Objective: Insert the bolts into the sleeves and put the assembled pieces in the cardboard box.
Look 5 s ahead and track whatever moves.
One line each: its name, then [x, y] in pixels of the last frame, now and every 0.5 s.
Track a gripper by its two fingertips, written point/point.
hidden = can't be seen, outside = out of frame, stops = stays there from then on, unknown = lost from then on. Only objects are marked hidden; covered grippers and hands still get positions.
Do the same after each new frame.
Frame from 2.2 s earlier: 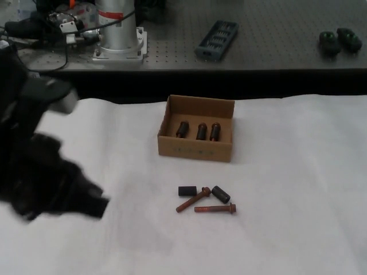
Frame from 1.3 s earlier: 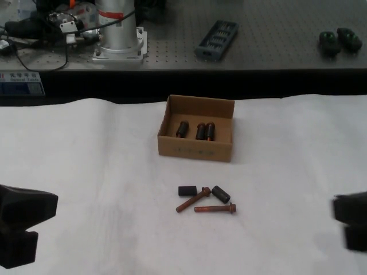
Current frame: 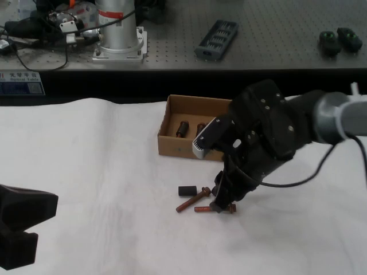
black cylindrical sleeve: [221, 194] [221, 194] [221, 194] hidden [303, 158] [341, 178] [352, 197] [358, 209] [357, 209] stops
left gripper: [57, 205]/[53, 203] [57, 205]/[53, 203] [57, 205]/[53, 203] [62, 192]/[56, 188] [104, 190]/[93, 183] [157, 194]/[145, 186] [205, 201]/[193, 189] [233, 213]/[223, 198] [230, 225]/[223, 206] [230, 219]/[224, 205] [223, 210]/[220, 203]
right gripper: [212, 206]/[214, 191] [211, 203]/[218, 190] [213, 199]/[224, 190] [225, 172]/[232, 166] [272, 158]/[278, 152] [335, 182]/[341, 174] [345, 201]/[351, 193] [350, 213]/[356, 205] [349, 213]/[355, 205] stops

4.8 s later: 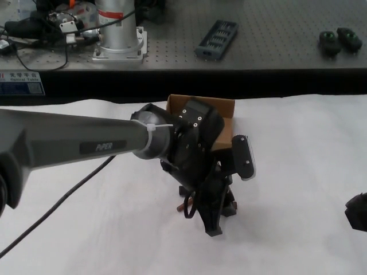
black cylindrical sleeve: [355, 211] [355, 211] [353, 210] [295, 172] [262, 172] [213, 172] [182, 151] [175, 130] [170, 131] [167, 124] [168, 129]
rust-colored bolt: [218, 207] hidden [208, 137] [173, 72] [156, 100] [158, 88] [164, 88] [168, 80] [168, 81] [164, 75] [160, 64]
left gripper: [233, 212]/[228, 204] [207, 208]/[208, 201] [229, 135]/[224, 121] [196, 57]/[190, 48] [172, 82]/[167, 75] [169, 64]/[166, 60] [176, 61]/[172, 57] [182, 51]/[177, 48] [182, 51]/[176, 49] [177, 45]/[172, 43] [172, 33]/[167, 31]
right gripper: [348, 215]/[353, 207] [348, 215]/[353, 207] [346, 215]/[352, 206] [286, 175]/[290, 168] [253, 174]/[256, 168] [204, 174]/[207, 168] [174, 152]/[177, 147] [166, 130]/[169, 126] [161, 132]/[164, 127] [157, 123]/[160, 119] [159, 128]/[162, 124]

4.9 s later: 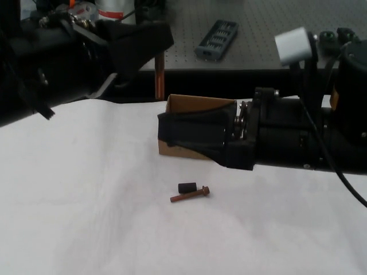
black cylindrical sleeve: [167, 129] [170, 125] [170, 119] [171, 113] [171, 109] [171, 108] [171, 109] [171, 112] [170, 116] [173, 118] [181, 116]
rust-colored bolt: [159, 65] [161, 61] [162, 60] [161, 59] [161, 56] [159, 54] [155, 52] [159, 59] [162, 65] [168, 77] [178, 96]
left gripper: [171, 34]/[167, 32] [173, 29]/[168, 27] [173, 29]/[168, 27] [172, 27]/[167, 25] [171, 24]/[166, 21] [167, 21]/[161, 19] [159, 19]/[154, 16] [165, 26]/[159, 23] [169, 32]/[164, 30] [174, 44]/[169, 42] [180, 67]/[174, 64]
right gripper: [158, 129]/[162, 124] [161, 125]/[164, 120] [161, 118]/[164, 114] [160, 113]/[164, 109] [160, 109]/[164, 105] [160, 108]/[164, 103] [160, 109]/[164, 105] [161, 112]/[164, 107] [159, 116]/[163, 112] [163, 118]/[166, 113] [172, 115]/[175, 111]

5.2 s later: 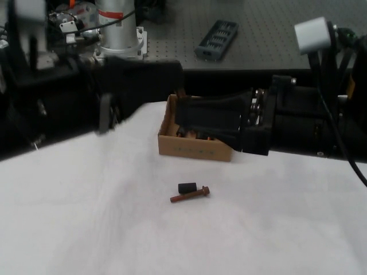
black cylindrical sleeve: [185, 115] [185, 118] [192, 115] [199, 119] [213, 117] [216, 121] [218, 124] [228, 128] stops
rust-colored bolt: [182, 103] [187, 119] [195, 125] [204, 127] [216, 125] [218, 127] [220, 129] [228, 132] stops
left gripper: [182, 76]/[177, 72] [186, 92]/[181, 89] [189, 82]/[176, 77] [129, 112]/[111, 107] [58, 206]/[36, 198] [43, 236]/[26, 230] [27, 266]/[17, 262] [26, 266]/[16, 262] [25, 262]/[14, 258] [31, 253]/[13, 250] [43, 244]/[10, 239]
right gripper: [175, 114]/[179, 109] [175, 117]/[179, 113] [183, 114]/[186, 109] [190, 119]/[194, 115] [205, 118]/[205, 113] [207, 122]/[200, 115] [209, 126]/[194, 117] [208, 120]/[195, 110] [219, 118]/[215, 103] [274, 190]/[295, 167] [308, 209]/[334, 192]

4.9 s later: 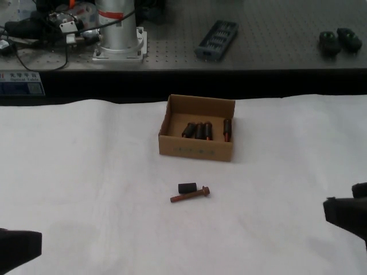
left gripper: [41, 243]/[9, 239] [49, 245]/[17, 236] [107, 245]/[82, 225] [105, 226]/[82, 205] [103, 208]/[82, 185] [102, 190]/[82, 166] [90, 187]/[69, 163] [78, 185]/[55, 160] [68, 182]/[45, 158] [65, 179]/[41, 156] [63, 178]/[39, 155]
right gripper: [325, 211]/[353, 193] [239, 203]/[256, 186] [239, 188]/[262, 174] [227, 191]/[234, 176] [214, 193]/[207, 178] [202, 195]/[179, 180] [200, 199]/[180, 183] [197, 202]/[182, 187] [196, 204]/[183, 188] [195, 203]/[184, 188] [194, 200]/[184, 186]

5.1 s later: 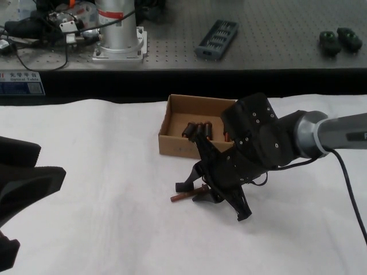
rust-colored bolt: [191, 194] [192, 191] [192, 191] [192, 192] [192, 192] [192, 192] [192, 192] [212, 170] [249, 138] [280, 162] [305, 201]
left gripper: [63, 178]/[39, 155] [63, 178]/[39, 155] [63, 175]/[39, 152] [63, 172]/[39, 148] [64, 168]/[38, 143] [64, 168]/[38, 143] [64, 168]/[38, 143] [64, 179]/[39, 156] [108, 213]/[93, 190] [145, 205]/[135, 182] [172, 191]/[165, 165]
right gripper: [193, 199]/[183, 186] [197, 192]/[188, 178] [205, 197]/[194, 183] [199, 198]/[192, 184] [194, 198]/[190, 186] [196, 197]/[190, 187] [194, 194]/[190, 188] [216, 168]/[209, 164] [253, 131]/[245, 126] [280, 157]/[277, 150] [301, 198]/[304, 190]

